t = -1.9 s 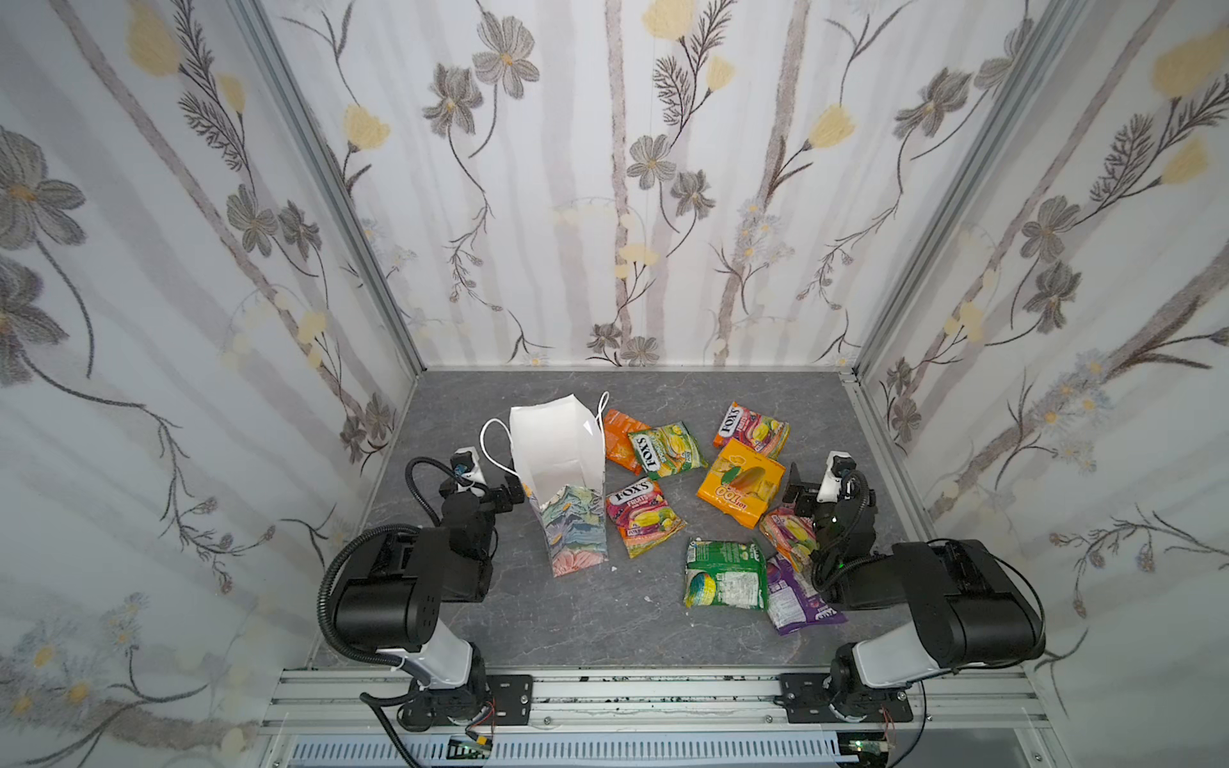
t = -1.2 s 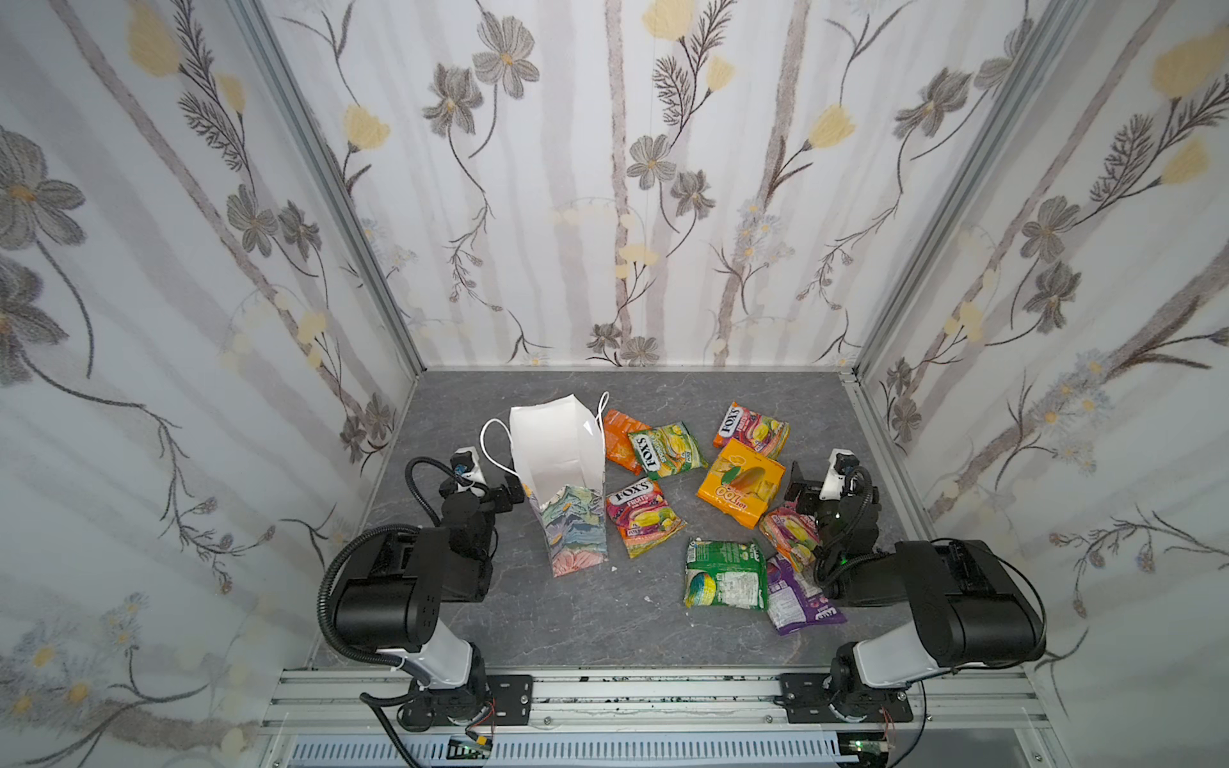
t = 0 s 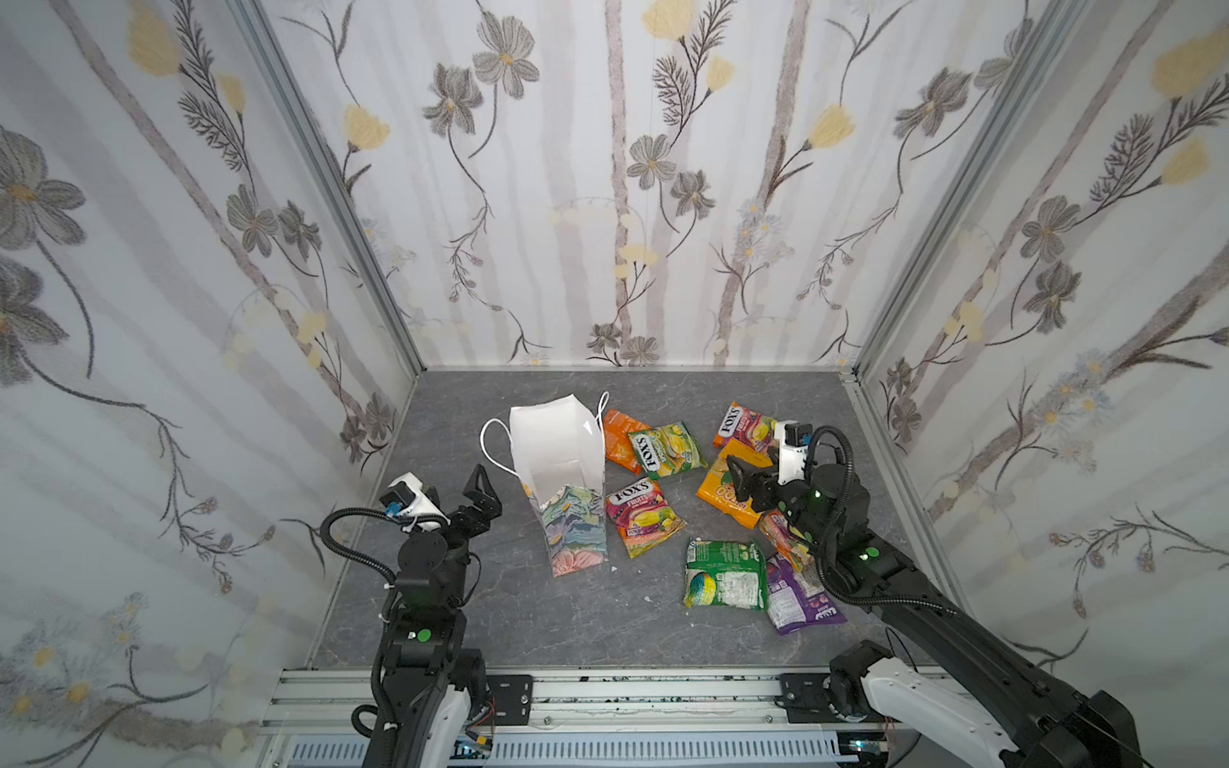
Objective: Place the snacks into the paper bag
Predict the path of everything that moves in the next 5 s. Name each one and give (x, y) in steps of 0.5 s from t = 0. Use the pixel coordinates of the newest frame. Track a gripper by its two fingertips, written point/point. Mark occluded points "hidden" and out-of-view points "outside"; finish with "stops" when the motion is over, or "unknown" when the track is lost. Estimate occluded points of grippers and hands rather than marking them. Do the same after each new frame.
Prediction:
pink and orange Fox's candy packet: (643, 516) (643, 516) (643, 516) (643, 516) (643, 516) (643, 516) (642, 516) (641, 514) (645, 503) (654, 482) (655, 457)
robot's left gripper: (432, 490)/(477, 467) (463, 502)/(501, 480) (469, 477)/(515, 464) (474, 475)/(522, 468) stops
robot's right gripper: (728, 458)/(765, 450) (713, 525)/(740, 528) (691, 521)/(713, 527) (681, 519)/(701, 526) (668, 523)/(684, 528) (661, 519)/(675, 523) (664, 519)/(668, 520) (663, 514)/(663, 514) (662, 496)/(663, 496) (662, 480)/(662, 480) (665, 455)/(666, 454)

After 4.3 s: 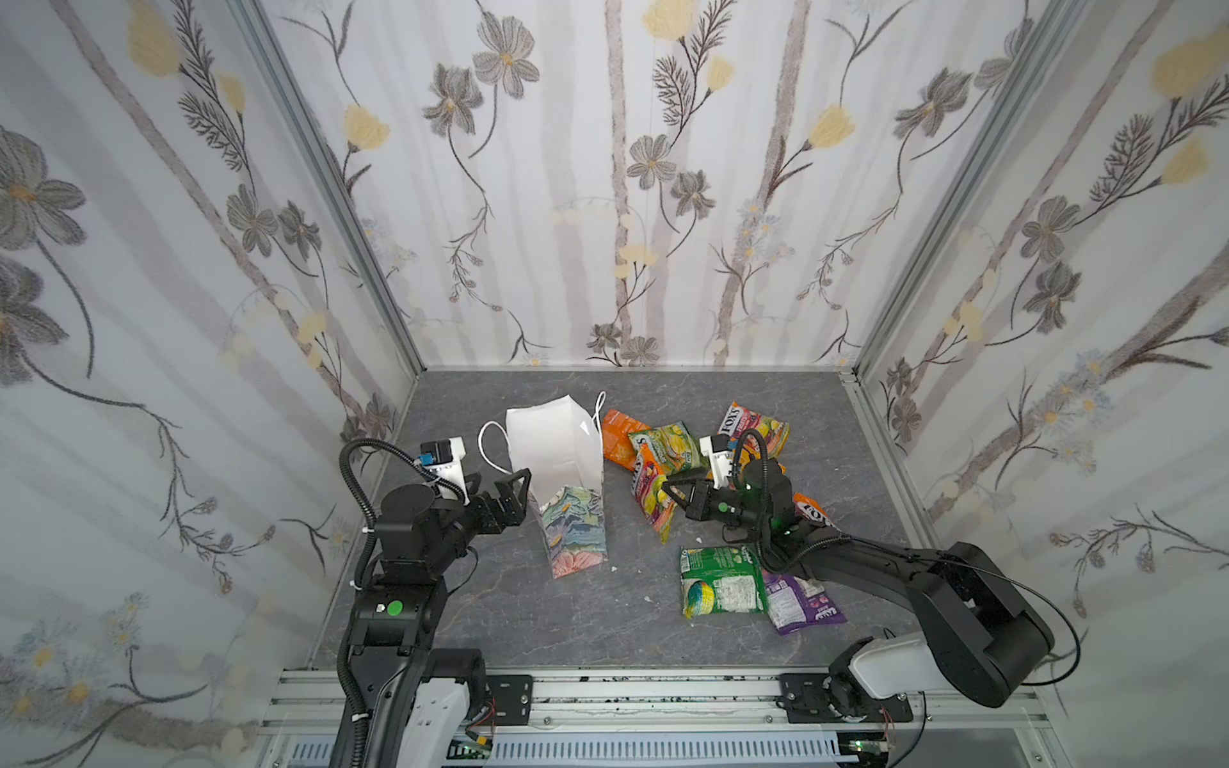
pink and orange Fox's candy packet: (653, 492) (655, 467) (656, 443) (647, 421) (617, 412) (578, 419) (573, 420) (579, 420) (581, 428) (583, 434) (585, 443)
robot's right gripper: (662, 487)/(663, 487) (663, 461)/(663, 461) (667, 439)/(667, 439) (661, 408)/(661, 408) (619, 392)/(620, 391) (581, 406)/(582, 405) (564, 411)/(565, 410) (573, 406)/(574, 405) (576, 412)/(577, 412) (583, 423)/(583, 422) (586, 422)/(587, 422)

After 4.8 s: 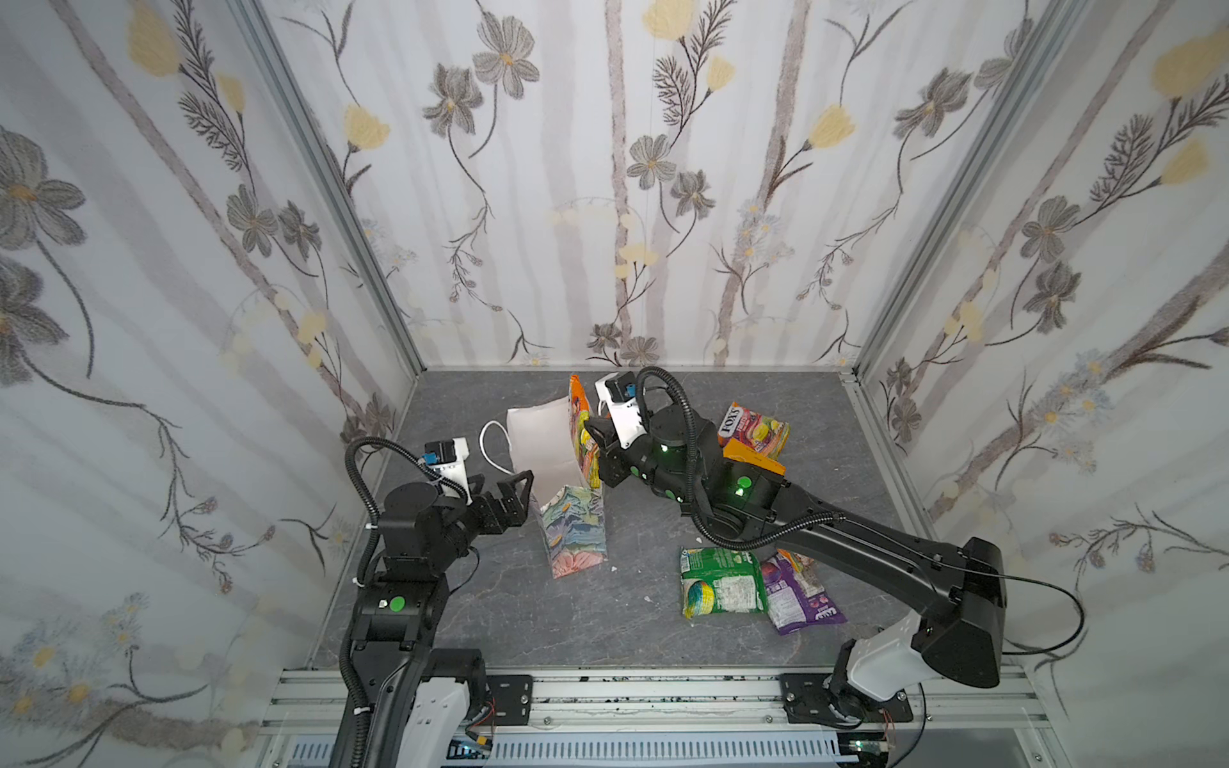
pink and orange Fox's candy packet: (586, 434) (585, 457) (584, 480) (584, 503) stops
green snack packet: (722, 580) (722, 580) (722, 580) (722, 580) (722, 580) (722, 580) (722, 580) (712, 579) (694, 577) stops
robot's right gripper: (585, 423)/(586, 423) (583, 427)/(586, 425) (582, 426)/(588, 422) (610, 446)/(623, 436) (690, 490)/(723, 478) (711, 531)/(753, 522) (711, 574)/(750, 565) (708, 591)/(744, 585) (680, 579)/(712, 573) (698, 559)/(730, 556) (714, 571)/(743, 571)

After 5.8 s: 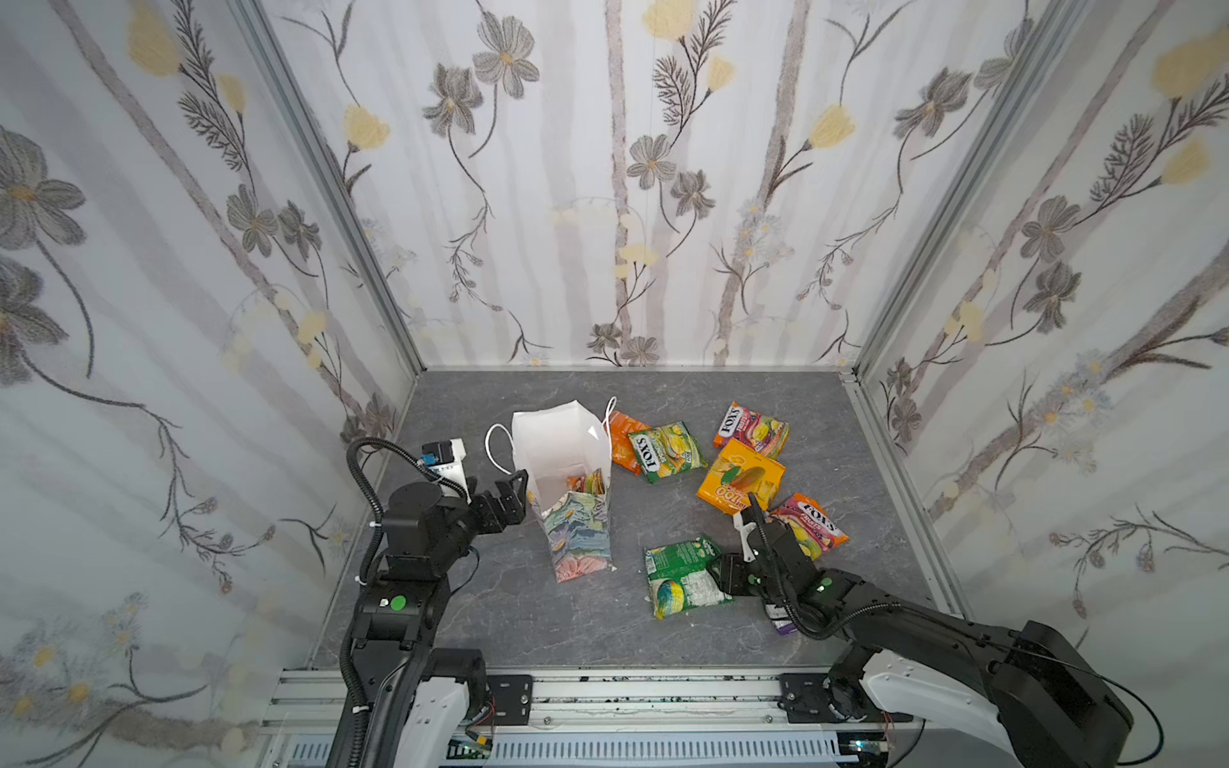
green snack packet: (688, 576) (688, 573) (683, 560) (673, 534) (659, 507) (651, 447) (607, 427) (574, 421) (563, 421) (565, 426) (565, 445)
robot's right gripper: (707, 567)/(726, 568) (710, 565)/(712, 565) (704, 550)/(704, 550) (687, 528)/(688, 528) (676, 499)/(677, 498) (677, 446)/(677, 445) (624, 432)/(624, 431) (588, 423)/(589, 423) (573, 416)/(574, 415) (571, 426)/(572, 426) (568, 438)/(569, 437)

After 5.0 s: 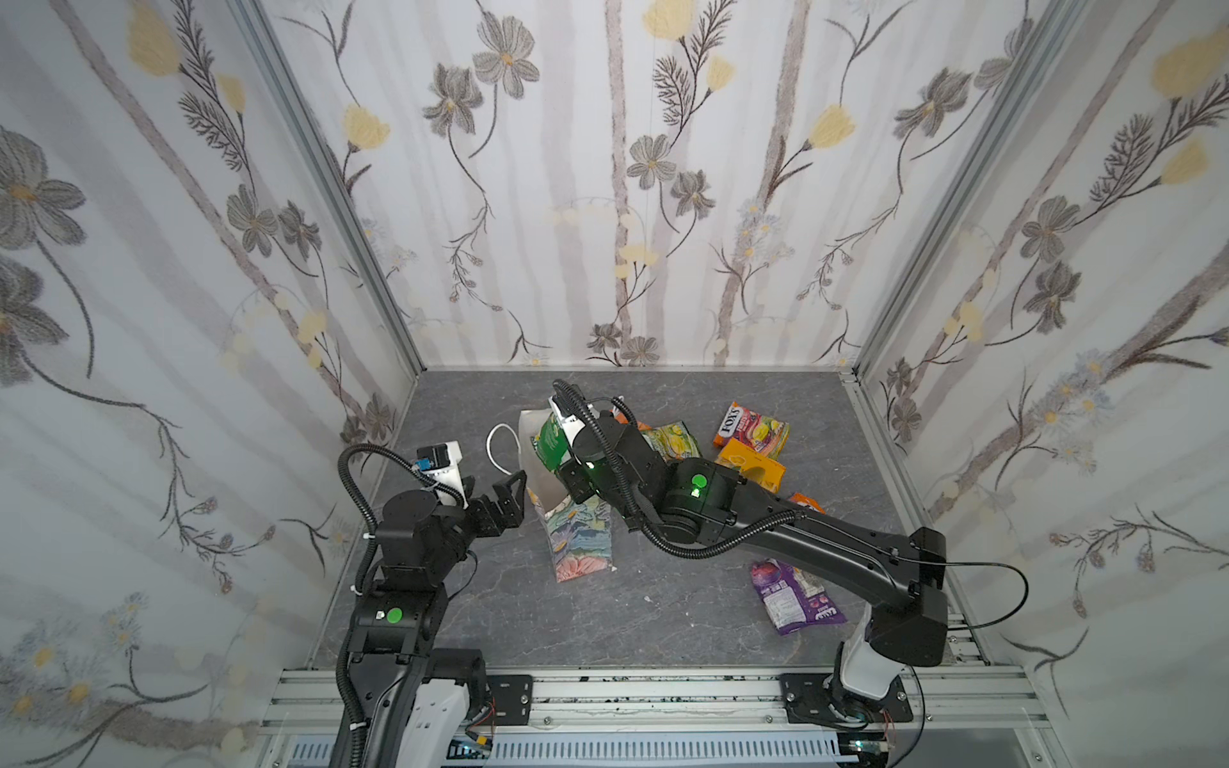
green snack packet: (565, 445) (567, 461) (572, 490) stops
robot's right gripper: (568, 438)/(569, 437) (570, 444)/(571, 444) (565, 449)/(577, 441) (564, 451)/(577, 442) (606, 465)/(641, 445) (647, 474)/(699, 460) (691, 517)/(743, 509) (704, 536)/(755, 531) (735, 554)/(786, 559) (743, 563)/(794, 574) (734, 571)/(783, 579)

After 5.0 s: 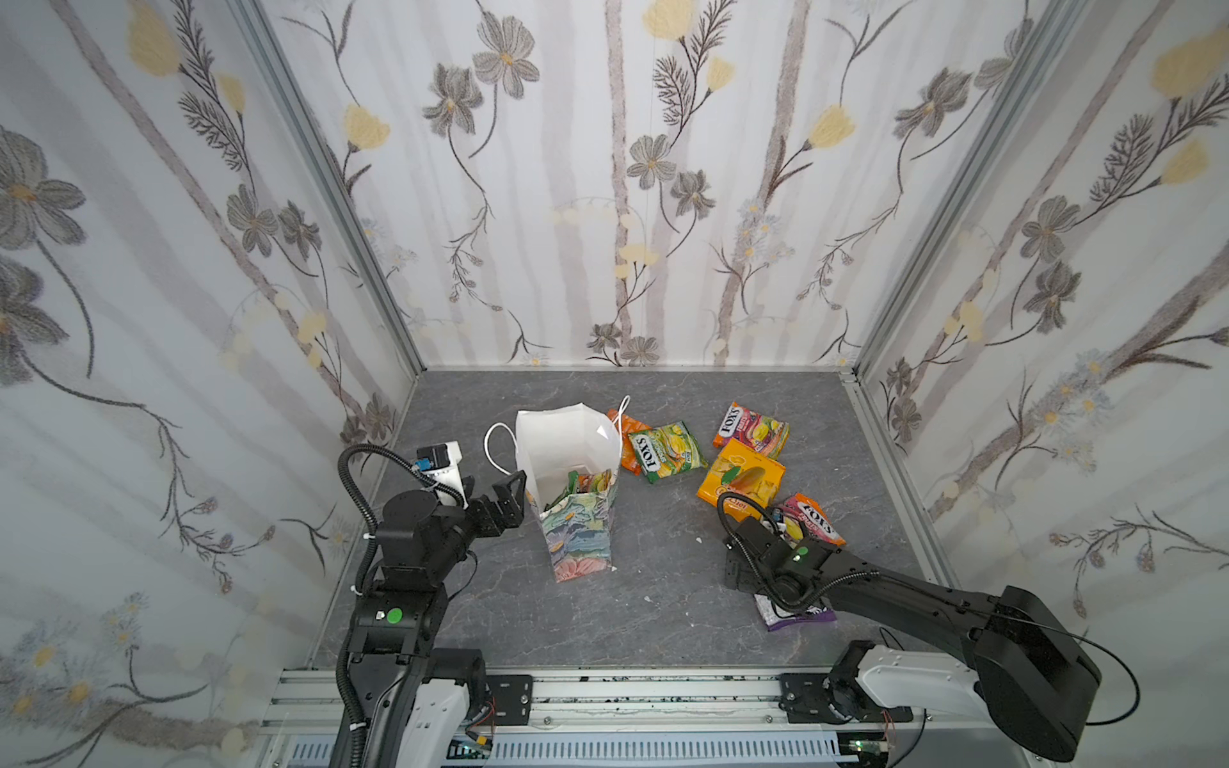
purple Fox's candy packet: (789, 593) (698, 569) (680, 563) (678, 563) (676, 559) (678, 552) (681, 544) (678, 536) (672, 532) (667, 503) (659, 474)
robot's right gripper: (734, 571)/(783, 579) (662, 557)/(704, 557) (682, 539)/(724, 539) (656, 559)/(690, 548) (642, 575)/(666, 563) (653, 568)/(663, 564) (659, 566)/(659, 565) (665, 549)/(666, 549) (678, 528)/(678, 528) (673, 503)/(674, 503) (670, 472)/(671, 471)

